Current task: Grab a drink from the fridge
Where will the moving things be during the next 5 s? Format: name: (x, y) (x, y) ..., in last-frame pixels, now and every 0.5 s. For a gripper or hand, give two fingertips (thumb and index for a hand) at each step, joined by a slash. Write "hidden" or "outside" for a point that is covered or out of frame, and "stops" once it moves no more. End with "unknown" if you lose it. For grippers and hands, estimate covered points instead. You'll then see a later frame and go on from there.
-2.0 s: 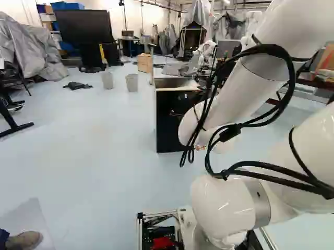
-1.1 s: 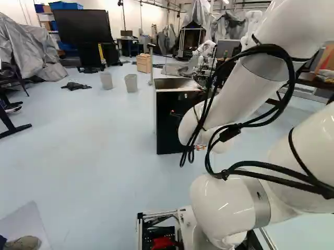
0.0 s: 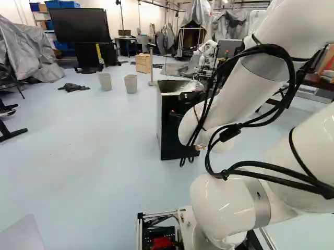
black mini fridge door: (183, 127) (186, 129) (190, 132) (192, 133) stops
robot's right gripper: (173, 112)/(195, 111) (173, 112)/(195, 111) (173, 112)/(195, 111) (173, 112)/(195, 111) (173, 112)/(195, 111) (173, 110)/(195, 110) (173, 103)/(195, 106) (174, 103)/(196, 108) (175, 104)/(196, 110) (172, 107)/(193, 113) (164, 110)/(184, 114)

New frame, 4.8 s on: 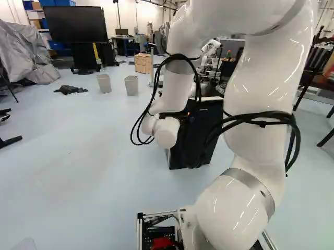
black mini fridge door: (194, 134) (194, 134) (194, 134) (194, 134) (194, 134) (194, 134) (194, 134) (194, 134) (194, 134) (197, 139) (200, 144)
robot's right gripper: (167, 108)/(188, 113) (161, 111)/(180, 115) (158, 111)/(176, 116) (160, 108)/(177, 114) (164, 108)/(181, 115) (168, 107)/(185, 116) (172, 107)/(188, 116) (173, 106)/(188, 115) (175, 106)/(190, 115) (181, 109)/(197, 118) (186, 113)/(204, 122)

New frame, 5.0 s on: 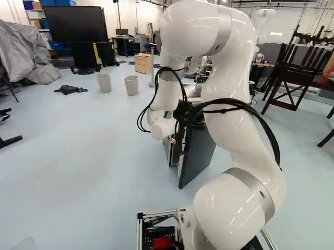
black mini fridge door: (200, 144) (201, 144) (205, 147) (209, 150) (215, 152) (222, 154) (231, 154) (236, 153) (242, 152) (245, 149) (249, 147)
robot's right gripper: (186, 113)/(204, 122) (193, 117)/(211, 126) (200, 120)/(220, 130) (208, 124)/(230, 135) (217, 128)/(241, 139) (228, 130)/(253, 143) (240, 131)/(266, 147) (253, 133)/(277, 151) (264, 133)/(287, 153) (275, 133)/(296, 154) (279, 133)/(299, 154)

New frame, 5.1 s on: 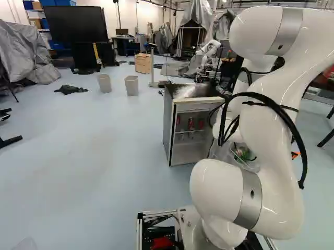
hand of controller operator on the left: outside outside outside outside outside outside outside (2, 236)/(13, 247) (1, 231)/(11, 245) (1, 228)/(10, 245) outside
robot's right gripper: (278, 134)/(299, 154) (261, 130)/(286, 147) (240, 126)/(266, 139) (220, 121)/(245, 130) (206, 122)/(229, 127) (192, 123)/(213, 126) (185, 125)/(204, 126) (183, 126)/(201, 127) (184, 128)/(201, 129) stops

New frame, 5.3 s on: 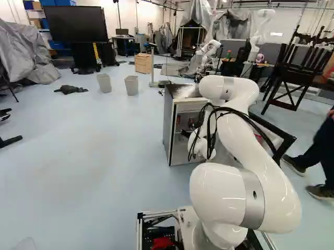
hand of person in blue sweater on the left: (327, 114)/(330, 118) (286, 99)/(289, 103) (240, 85)/(242, 89) (218, 77)/(220, 81) (204, 69)/(204, 73) (190, 61)/(189, 65) outside (226, 53)/(226, 56) (226, 54)/(226, 57) (228, 65)/(229, 68) (229, 74)/(231, 77)
hand of person in blue sweater on the right: outside (314, 90)/(315, 94) outside outside outside (221, 66)/(222, 69) (221, 68)/(222, 71) (224, 58)/(223, 61) (225, 54)/(224, 57) (218, 61)/(216, 64) (211, 66)/(209, 69)
robot's right gripper: (183, 129)/(198, 130) (183, 127)/(198, 127) (184, 126)/(199, 126) (184, 127)/(198, 127) (184, 126)/(197, 126) (184, 126)/(198, 126) (185, 123)/(198, 123) (185, 122)/(198, 122) (185, 122)/(198, 123) (185, 121)/(197, 122) (188, 121)/(193, 121)

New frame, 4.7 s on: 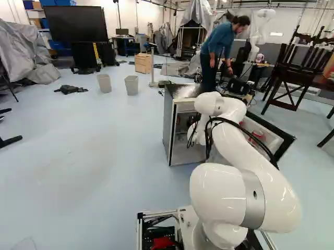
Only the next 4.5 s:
hand of controller operator on the left: outside outside outside outside outside (1, 207)/(16, 231) (2, 185)/(19, 211) outside outside outside
robot's right gripper: (187, 121)/(195, 121) (188, 120)/(193, 121) (189, 119)/(194, 120) (190, 122)/(195, 123) (191, 125)/(196, 125) (192, 125)/(197, 126) (192, 125)/(198, 126) (190, 125)/(197, 126) (187, 124)/(194, 125) (188, 120)/(194, 121)

